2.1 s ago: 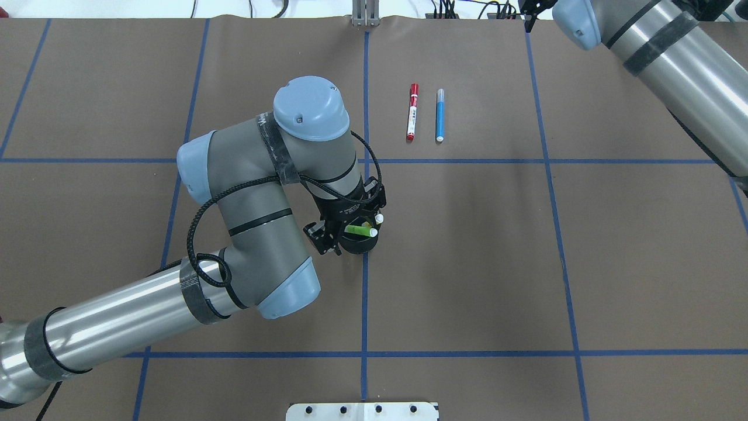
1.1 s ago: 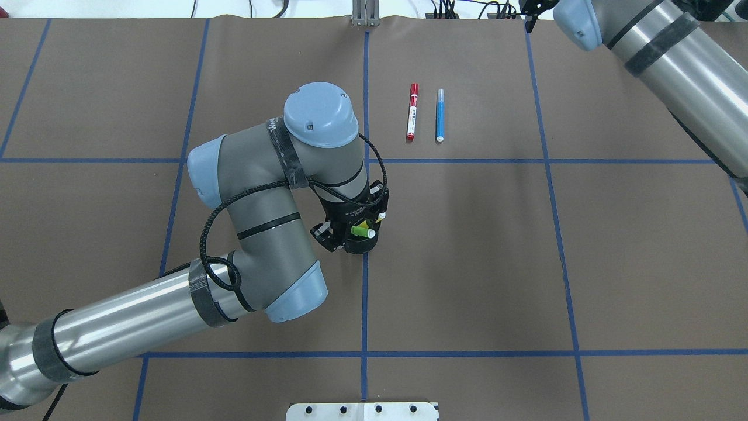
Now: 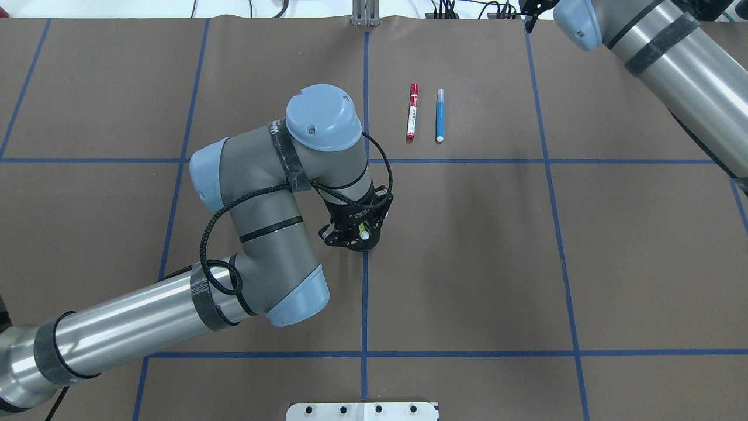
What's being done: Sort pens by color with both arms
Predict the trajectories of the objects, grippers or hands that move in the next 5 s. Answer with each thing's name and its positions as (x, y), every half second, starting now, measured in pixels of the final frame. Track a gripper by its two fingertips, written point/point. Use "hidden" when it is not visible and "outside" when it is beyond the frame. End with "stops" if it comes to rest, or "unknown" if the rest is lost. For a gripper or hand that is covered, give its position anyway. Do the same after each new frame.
green marker: (361, 228) (361, 227) (356, 226) (341, 208) (341, 163) (358, 110) (373, 86) (385, 77) hidden hidden hidden
robot's left gripper: (359, 242)/(370, 235) (362, 241)/(370, 236) (361, 241)/(368, 235) (346, 225)/(355, 219) (344, 176)/(354, 171) (352, 133)/(362, 131) (369, 108)/(378, 106) (381, 97)/(389, 96) (372, 99)/(379, 98) (366, 104)/(374, 104) (364, 105)/(383, 105)

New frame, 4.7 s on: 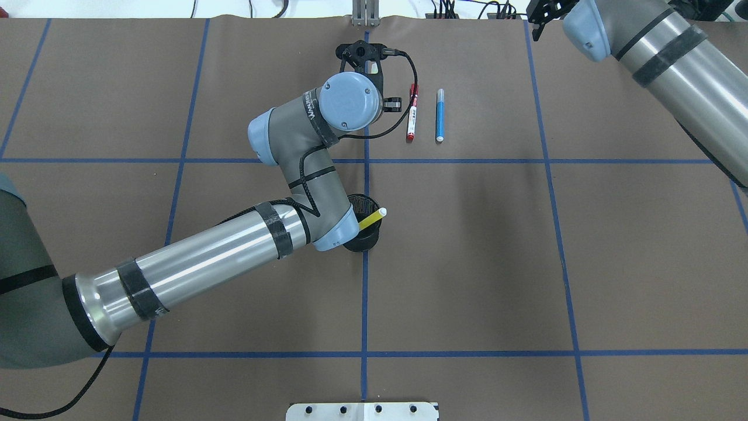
robot's left gripper: (367, 105)/(377, 105) (361, 105)/(387, 105) (351, 92)/(392, 91) (305, 86)/(348, 83) (228, 82)/(274, 84) (161, 76)/(209, 82) (75, 71)/(124, 81) (19, 62)/(69, 78) (6, 69)/(57, 86) stops
robot's right gripper: (536, 38)/(583, 38) (535, 38)/(582, 38) (528, 33)/(575, 31) (513, 29)/(561, 26) (485, 36)/(533, 31) (445, 72)/(493, 72) (411, 115)/(459, 116) (373, 163)/(422, 161) (350, 198)/(393, 192) (364, 212)/(397, 204) (373, 216)/(394, 210)

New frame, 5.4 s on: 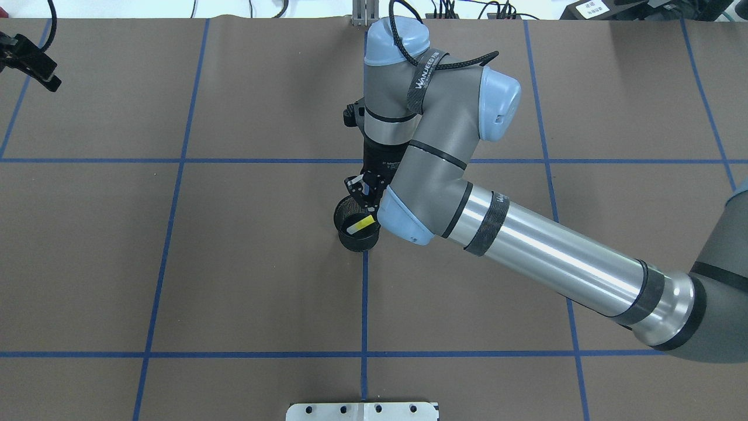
yellow marker: (366, 221) (366, 220) (363, 217) (359, 199) (360, 179) hidden hidden hidden (350, 96) (349, 112) (347, 115)
robot's right gripper: (375, 217)/(390, 214) (374, 217)/(384, 214) (367, 217)/(376, 215) (364, 205)/(374, 202) (365, 157)/(377, 157) (375, 107)/(387, 108) (348, 85)/(358, 87) (337, 91)/(346, 93) (345, 106)/(352, 108) (343, 122)/(350, 124) (341, 125)/(349, 127)

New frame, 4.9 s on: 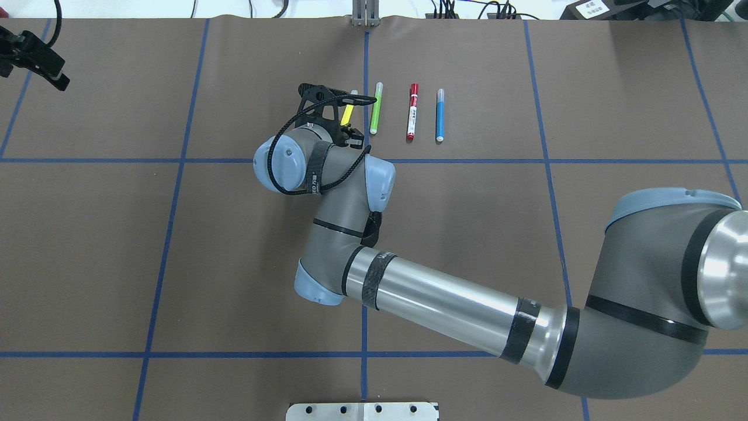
robot's left gripper: (11, 72)/(63, 85) (11, 72)/(63, 85) (11, 72)/(64, 85) (12, 72)/(64, 85) (6, 73)/(58, 87) outside/(27, 79) outside outside outside outside outside
robot's right gripper: (341, 125)/(349, 127) (341, 124)/(349, 126) (328, 120)/(357, 125) (329, 102)/(368, 108) (370, 66)/(411, 68) (451, 28)/(497, 25) (579, 12)/(627, 5) (716, 30)/outside outside outside outside

